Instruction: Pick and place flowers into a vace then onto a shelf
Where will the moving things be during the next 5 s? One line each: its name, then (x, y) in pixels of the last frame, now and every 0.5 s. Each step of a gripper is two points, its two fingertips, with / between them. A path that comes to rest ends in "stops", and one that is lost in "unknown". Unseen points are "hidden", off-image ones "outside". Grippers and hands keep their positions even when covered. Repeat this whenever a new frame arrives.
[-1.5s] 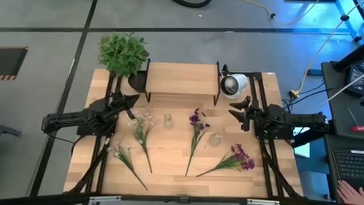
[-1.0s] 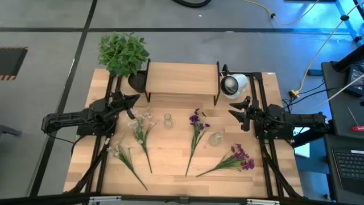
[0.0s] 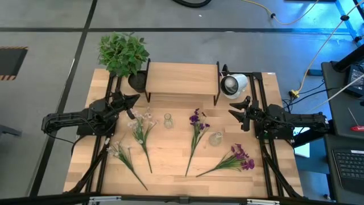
robot's left gripper: (141, 95)/(141, 95) (141, 95)/(141, 95) (141, 95)/(141, 95) (141, 95)/(141, 95) (141, 96)/(142, 97) (141, 97)/(141, 100) (153, 102)/(153, 108) (150, 131)/(153, 134) (146, 153)/(150, 153) (144, 155)/(149, 154) (143, 154)/(147, 153)

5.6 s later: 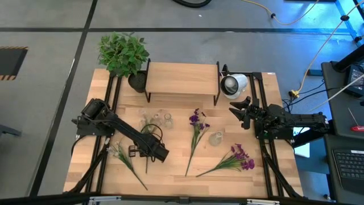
large white flower sprig: (150, 136) (147, 134) (153, 114) (161, 97) (163, 91) (165, 90) (169, 92) (172, 95) (172, 98) (173, 100) (174, 102)
robot's left gripper: (146, 153)/(147, 152) (143, 153)/(143, 153) (144, 136)/(144, 136) (159, 103)/(160, 103) (161, 100)/(161, 100) (168, 104)/(168, 105) (170, 108)/(170, 108) (170, 110)/(170, 111) (170, 112)/(170, 112) (171, 116)/(171, 116) (171, 117)/(171, 117)

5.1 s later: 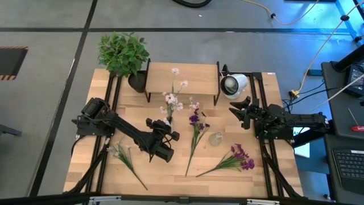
large white flower sprig: (175, 102) (179, 104) (183, 108) stops
small white flower sprig: (126, 161) (126, 161) (126, 161) (126, 161) (126, 161) (126, 161) (126, 161) (126, 161) (126, 161) (127, 162) (133, 162)
robot's left gripper: (171, 117)/(172, 117) (170, 117)/(172, 117) (169, 116)/(173, 118) (167, 121)/(172, 124) (158, 155)/(162, 158) (141, 177)/(146, 178) (132, 175)/(137, 175) (131, 171)/(135, 171) (128, 172)/(133, 172) (134, 173)/(139, 173) (135, 172)/(139, 173)

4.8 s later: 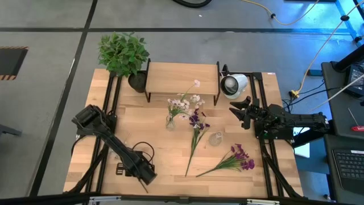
small white flower sprig: (129, 163) (139, 161) (141, 162) (148, 147) (149, 121) (150, 102) (156, 99) (162, 100) (159, 99) (160, 104) (139, 107)
robot's left gripper: (133, 173)/(138, 173) (138, 173)/(140, 173) (138, 173)/(138, 173) (145, 159)/(145, 159) (155, 138)/(155, 138) (156, 114)/(156, 114) (161, 106)/(161, 106) (164, 108)/(164, 108) (161, 111)/(161, 111) (167, 117)/(167, 117) (157, 117)/(157, 117)

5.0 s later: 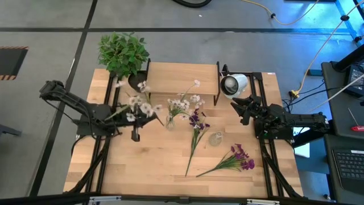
small white flower sprig: (139, 107) (142, 108) (149, 108) (157, 108) (164, 110) (166, 111) (165, 112) (163, 113) (161, 115) stops
robot's left gripper: (157, 117)/(157, 117) (157, 113)/(157, 113) (162, 113)/(162, 113) (166, 113)/(166, 113) (168, 117)/(168, 117) (169, 119)/(169, 119) (169, 117)/(169, 119) (168, 115)/(169, 119) (163, 115)/(164, 120) (162, 122)/(163, 129) (163, 118)/(165, 125)

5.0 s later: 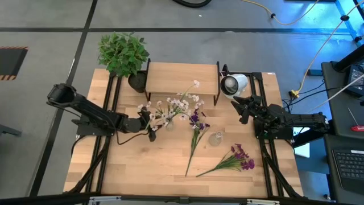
large white flower sprig: (184, 106) (184, 106) (184, 105) (184, 104) (180, 98) (177, 92) (179, 74) (182, 59) (183, 55) (182, 53) (180, 50)
small white flower sprig: (160, 116) (160, 115) (160, 114) (159, 113) (157, 110) (154, 107) (153, 92) (157, 76) (159, 69) (160, 67) (161, 65)
small clear glass vase: (170, 123) (170, 123) (170, 122) (169, 121) (170, 117) (170, 113) (170, 97) (169, 82) (169, 78) stops
robot's left gripper: (163, 118)/(165, 125) (166, 116)/(169, 123) (169, 116)/(172, 123) (171, 114)/(173, 120) (172, 115)/(174, 118) (173, 109)/(174, 113) (173, 92)/(176, 96) (170, 76)/(173, 80) (173, 72)/(177, 76) (173, 71)/(176, 75) (171, 71)/(175, 75)

